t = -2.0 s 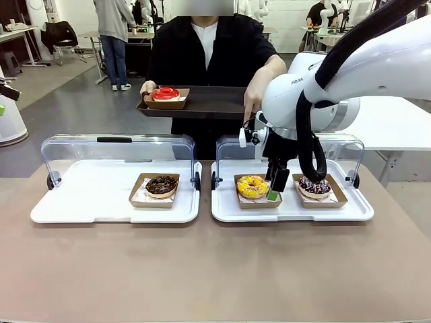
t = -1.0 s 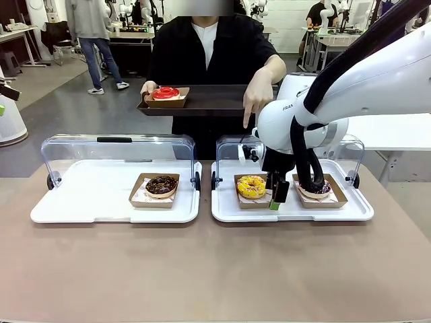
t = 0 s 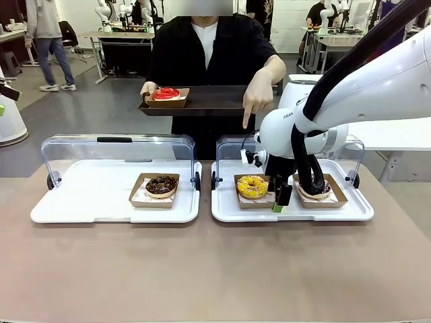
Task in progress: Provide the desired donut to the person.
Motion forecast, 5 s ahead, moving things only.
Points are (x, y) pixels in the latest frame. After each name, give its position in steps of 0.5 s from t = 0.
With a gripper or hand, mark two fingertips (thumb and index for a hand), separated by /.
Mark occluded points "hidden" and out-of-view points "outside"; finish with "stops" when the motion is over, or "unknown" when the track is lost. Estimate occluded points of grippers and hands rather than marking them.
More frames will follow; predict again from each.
yellow donut in a cardboard box: (257, 191) (257, 191) (257, 191) (259, 188) (259, 187) (263, 188) (270, 191) (275, 179) (278, 158) (273, 132) (243, 95)
red donut in a cardboard box: (167, 98) (167, 98) (167, 98) (167, 98) (167, 97) (167, 97) (167, 98) (166, 99) (164, 100) (163, 104) (161, 115)
dark serving tray with handles: (199, 101) (199, 101) (199, 102) (199, 101) (199, 100) (198, 101) (198, 102) (197, 103) (196, 105) (196, 109) (199, 119)
hand on the left: (150, 92)/(144, 98) (150, 93)/(143, 99) (150, 93)/(143, 99) (150, 92)/(143, 98) (150, 91)/(143, 98) (150, 91)/(144, 98) (150, 92)/(144, 99) (148, 93)/(143, 100) (146, 94)/(141, 101) (144, 97)/(138, 104) (140, 105)/(134, 115)
hand on the right: (255, 112)/(244, 129) (254, 112)/(244, 128) (254, 112)/(244, 128) (254, 111)/(244, 127) (254, 110)/(244, 125) (254, 104)/(249, 117) (254, 96)/(256, 104) (254, 93)/(257, 101) (253, 95)/(254, 106) (255, 99)/(254, 111) (263, 109)/(264, 122)
robot's right gripper: (271, 192)/(276, 211) (272, 193)/(277, 212) (273, 204)/(274, 207) (272, 203)/(274, 208) (273, 204)/(273, 204) (273, 204)/(273, 204) (284, 203)/(284, 203) (302, 202)/(302, 203) (310, 191)/(310, 191) (303, 135)/(304, 135) (267, 95)/(267, 95)

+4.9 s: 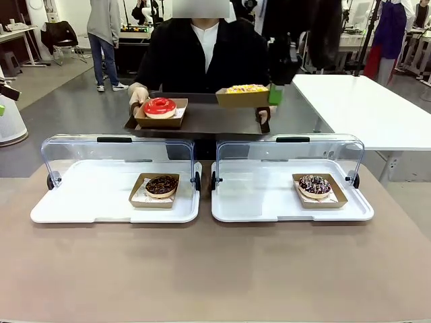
yellow donut in a cardboard box: (245, 96) (233, 91) (232, 85) (232, 87) (232, 90) (230, 101) (227, 111) (227, 119) stops
red donut in a cardboard box: (162, 112) (160, 127) (159, 127) (159, 128) (160, 126) (160, 125) stops
dark serving tray with handles: (198, 116) (201, 131) (200, 130) (201, 130) (201, 129) (201, 128) stops
hand on the left: (141, 103)/(135, 112) (137, 115)/(131, 126) (136, 115)/(131, 125) (136, 116)/(131, 126) (137, 115)/(131, 125) stops
hand on the right: (262, 108)/(263, 120) (269, 115)/(270, 131) (269, 113)/(271, 129) (271, 112)/(270, 128) (272, 111)/(271, 126) (272, 110)/(270, 125) (272, 109)/(270, 123) stops
robot's right gripper: (272, 100)/(272, 100) (257, 93)/(257, 93) (258, 88)/(258, 89) (258, 90)/(258, 90) (258, 90)/(258, 90) (256, 97)/(256, 97) (249, 115)/(249, 115) (248, 124)/(248, 124) (246, 125)/(248, 128) (246, 123)/(250, 130) (245, 118)/(251, 129)

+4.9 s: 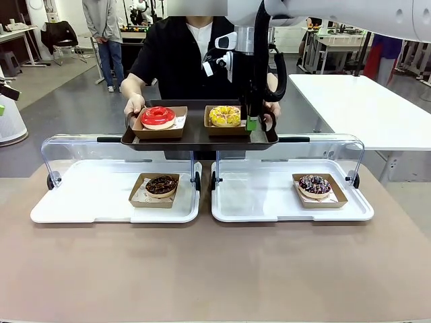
yellow donut in a cardboard box: (228, 120) (227, 122) (226, 122) (227, 122) (230, 119) (246, 108) (279, 94) (304, 92) (326, 92) (339, 96) (355, 106)
red donut in a cardboard box: (160, 122) (159, 123) (158, 124) (158, 124) (163, 120) (187, 111) (236, 101) (288, 102) (339, 106) (360, 110) (374, 120)
dark serving tray with handles: (200, 125) (199, 127) (198, 127) (199, 127) (203, 124) (223, 113) (263, 101) (299, 99) (333, 101) (350, 104) (364, 116)
hand on the left: (137, 112)/(131, 122) (136, 112)/(131, 122) (135, 113)/(130, 123) (135, 113)/(130, 123) (140, 109)/(136, 120) (166, 101)/(163, 112) (212, 94)/(215, 108) (270, 98)/(274, 111) (330, 106)/(332, 115) (359, 112)/(361, 120) (374, 127)/(381, 134)
hand on the right: (271, 109)/(268, 122) (267, 110)/(266, 122) (265, 109)/(266, 123) (267, 110)/(267, 124) (268, 107)/(268, 121) (277, 98)/(279, 110) (290, 84)/(300, 90) (298, 83)/(310, 86) (305, 85)/(317, 85) (315, 89)/(327, 88) (329, 98)/(340, 98)
robot's right gripper: (245, 120)/(250, 130) (244, 117)/(251, 128) (256, 102)/(263, 112) (312, 53)/(319, 64) (344, 84)/(351, 95) (343, 86)/(348, 99) (344, 86)/(350, 98) (344, 86)/(350, 98) (349, 81)/(357, 90) (381, 72)/(400, 76) (400, 76)/(414, 82)

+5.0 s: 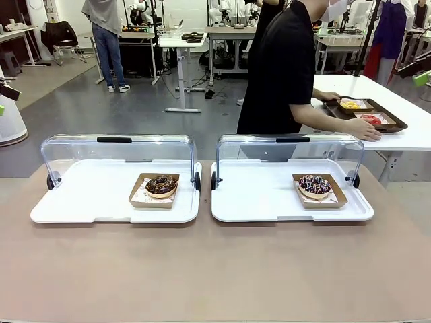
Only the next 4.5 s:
robot's right gripper: (400, 76)/(414, 82) (406, 87)/(418, 93) stops

